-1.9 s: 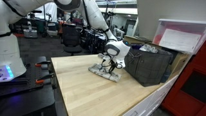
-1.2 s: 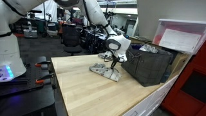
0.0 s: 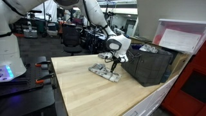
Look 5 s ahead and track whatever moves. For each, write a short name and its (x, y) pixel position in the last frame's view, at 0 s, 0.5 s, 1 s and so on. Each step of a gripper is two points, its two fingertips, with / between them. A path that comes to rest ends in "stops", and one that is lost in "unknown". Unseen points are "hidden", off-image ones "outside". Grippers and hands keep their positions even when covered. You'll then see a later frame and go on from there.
gripper: (112, 72)/(113, 70) (110, 74)/(113, 69) (110, 73)/(111, 71) (110, 72)/(111, 72) (114, 69)/(114, 69) (116, 66)/(116, 66) (117, 64)/(117, 64) (118, 68)/(120, 66) (111, 70)/(114, 68) (109, 73)/(111, 71) (109, 73)/(109, 73)

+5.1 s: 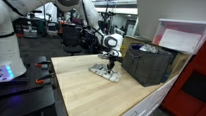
gripper: (109, 73)/(109, 73) (110, 72)/(110, 72) (111, 72)/(111, 71) (115, 71)/(115, 71) (117, 71)/(117, 70) (117, 72)/(117, 72) (113, 74)/(113, 74) (113, 73)/(113, 73) (115, 72)/(115, 72) (116, 70)/(116, 70) (109, 67)/(109, 67)

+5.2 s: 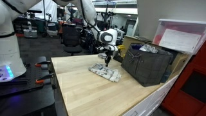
gray patterned cloth: (105, 72) (105, 73) (105, 73) (98, 75) (96, 75) (95, 76) (95, 74) (96, 72) stops
gripper: (107, 67)/(107, 67) (99, 72)/(99, 72) (98, 72)/(98, 72) (92, 74)/(92, 74) (88, 77)/(88, 77) (87, 76)/(87, 76) (89, 70)/(89, 70) (91, 68)/(91, 68) (96, 65)/(96, 65) (105, 71)/(105, 71) (108, 76)/(106, 74)

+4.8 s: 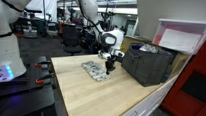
gripper: (108, 74)/(107, 74) (107, 77)/(104, 73) (105, 80)/(102, 72) (105, 80)/(102, 71) (104, 78)/(103, 74) (105, 76)/(105, 76) (110, 74)/(110, 74) (110, 71)/(109, 71) (108, 68)/(108, 68) (103, 66)/(103, 66) (100, 65)/(100, 65)

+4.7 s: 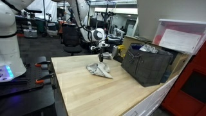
gripper: (101, 65)/(101, 65) (99, 64)/(99, 64) (95, 63)/(95, 63) (93, 64)/(92, 64) (96, 62)/(95, 61) (99, 56)/(98, 53) (102, 63)/(104, 61) (99, 69)/(100, 68) (97, 66)/(97, 66) (96, 66)/(96, 66) (95, 68)/(95, 68)

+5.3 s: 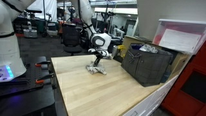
gripper: (95, 68)/(95, 68) (95, 66)/(95, 66) (92, 63)/(92, 63) (89, 64)/(89, 64) (91, 66)/(91, 66) (92, 67)/(92, 67) (91, 65)/(91, 65) (93, 62)/(93, 62) (99, 62)/(99, 62) (103, 58)/(103, 58) (96, 53)/(96, 53)

